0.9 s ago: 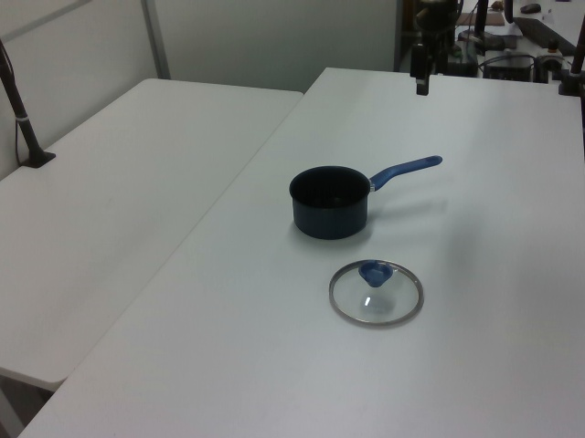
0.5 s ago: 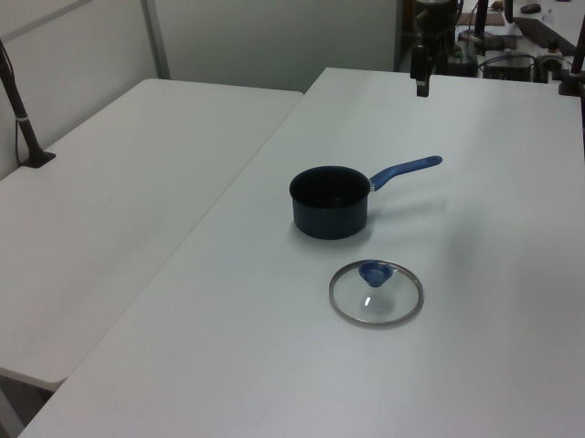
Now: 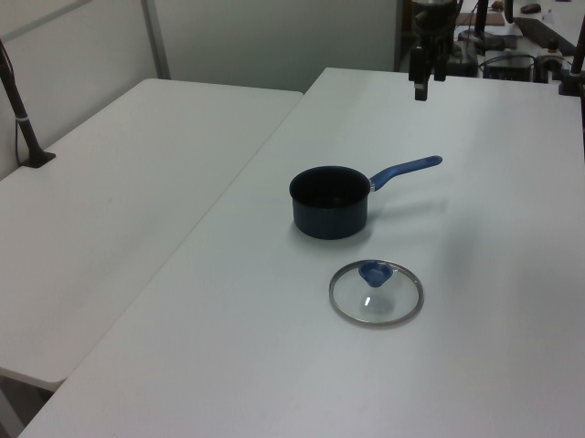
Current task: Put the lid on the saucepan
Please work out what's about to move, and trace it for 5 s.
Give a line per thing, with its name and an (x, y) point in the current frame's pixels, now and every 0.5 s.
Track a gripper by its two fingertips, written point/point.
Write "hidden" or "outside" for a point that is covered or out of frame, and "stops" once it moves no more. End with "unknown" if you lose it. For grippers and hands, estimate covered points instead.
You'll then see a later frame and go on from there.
glass lid with blue knob: (377, 291) (377, 291) (377, 291) (377, 291) (377, 291) (377, 290) (373, 288) (362, 234) (350, 174) (343, 170) (336, 178)
robot gripper: (420, 99)/(440, 80) (421, 125)/(433, 103) (408, 174)/(417, 149) (381, 245)/(393, 216) (375, 276)/(387, 245) (374, 283)/(384, 265) (372, 282)/(380, 268) (359, 226)/(371, 215) (348, 165)/(362, 156) (339, 161)/(354, 153) (330, 169)/(348, 160)

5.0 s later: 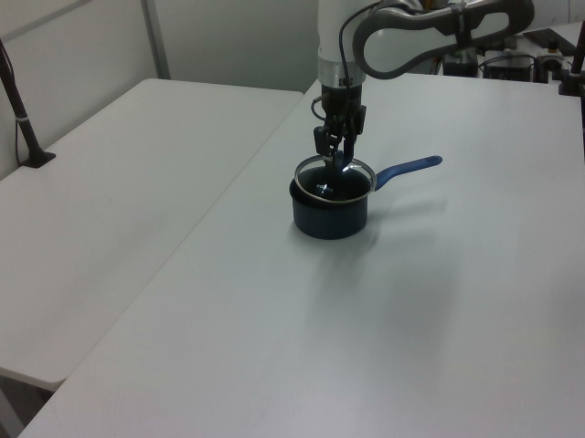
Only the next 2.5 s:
robot gripper: (330, 169)/(347, 161) (326, 173)/(344, 164) (322, 175)/(340, 166) (320, 176)/(339, 166) (320, 165)/(344, 150) (348, 131)/(373, 114)

